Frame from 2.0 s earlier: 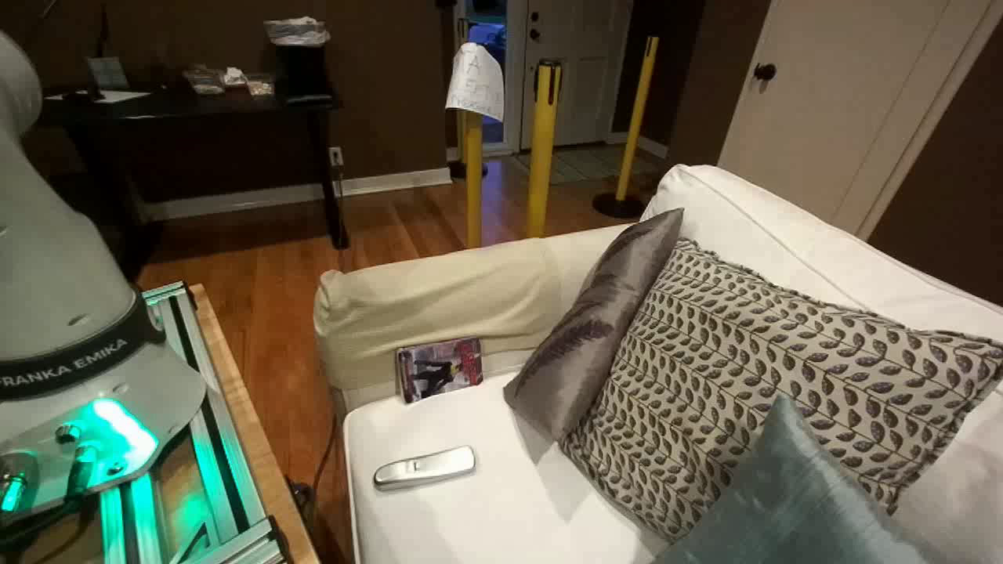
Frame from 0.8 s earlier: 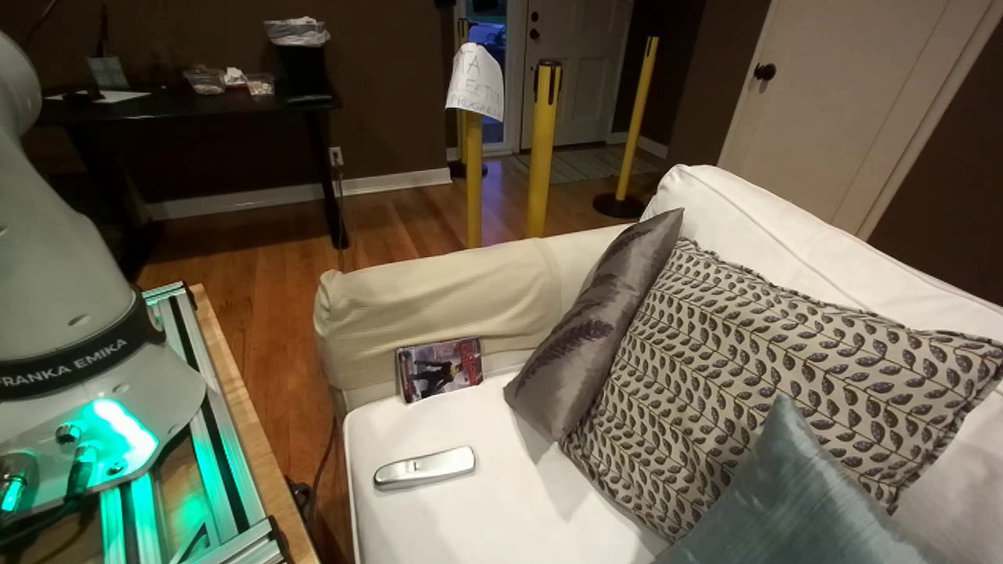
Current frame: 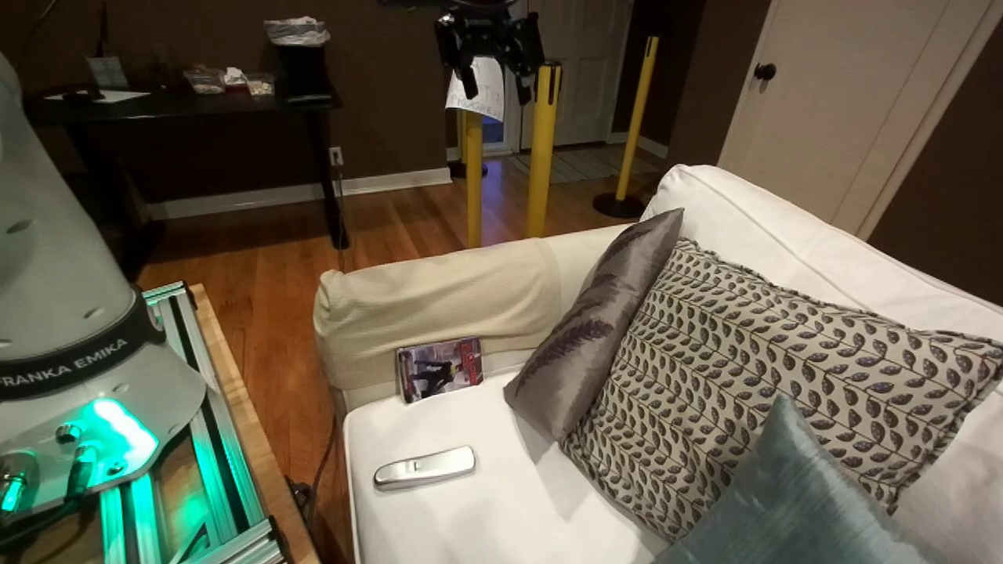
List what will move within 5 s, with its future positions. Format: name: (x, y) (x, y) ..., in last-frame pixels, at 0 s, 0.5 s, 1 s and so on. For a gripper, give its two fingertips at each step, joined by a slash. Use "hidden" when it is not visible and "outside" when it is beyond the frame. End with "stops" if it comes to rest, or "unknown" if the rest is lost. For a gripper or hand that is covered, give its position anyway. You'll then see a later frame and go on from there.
gripper: (525, 103)/(475, 98) (583, 140)/(531, 139) (629, 169)/(577, 166) (654, 180)/(603, 174) (655, 180)/(605, 173) (636, 184)/(588, 175) (635, 199)/(591, 188) (658, 208)/(614, 197) (671, 216)/(628, 204) (678, 229)/(637, 215) (673, 241)/(642, 229)

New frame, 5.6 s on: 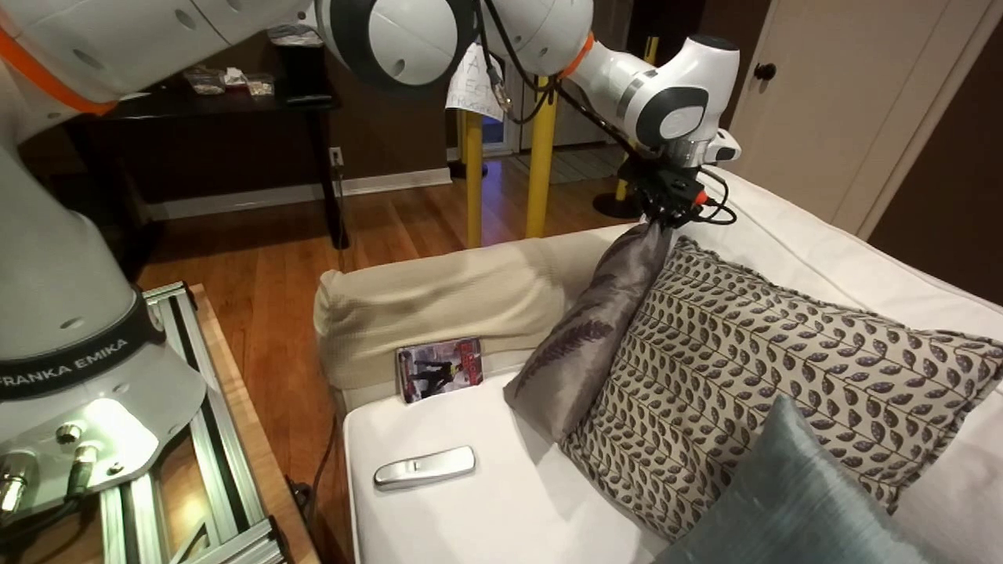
gray-purple satin pillow: (597, 327) (608, 308) (619, 288) (643, 267) (669, 246) (713, 219) (777, 185) (833, 179) (865, 210) (866, 230) (864, 269)
gripper: (660, 238)/(652, 234) (664, 209)/(658, 206) (681, 153)/(675, 149) (707, 118)/(702, 112) (755, 115)/(751, 108) (825, 109)/(824, 101) (918, 74)/(919, 65) outside outside outside outside

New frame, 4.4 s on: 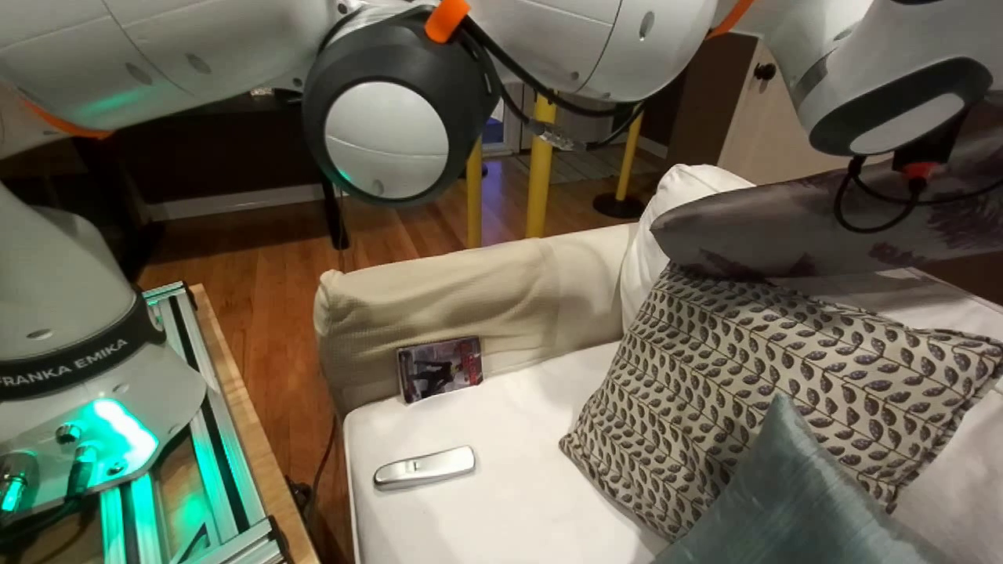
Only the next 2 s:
gray-purple satin pillow: (867, 219) (865, 269) stops
gripper: outside outside (963, 112)/(944, 57) (902, 110)/(863, 71) (913, 142)/(844, 116)

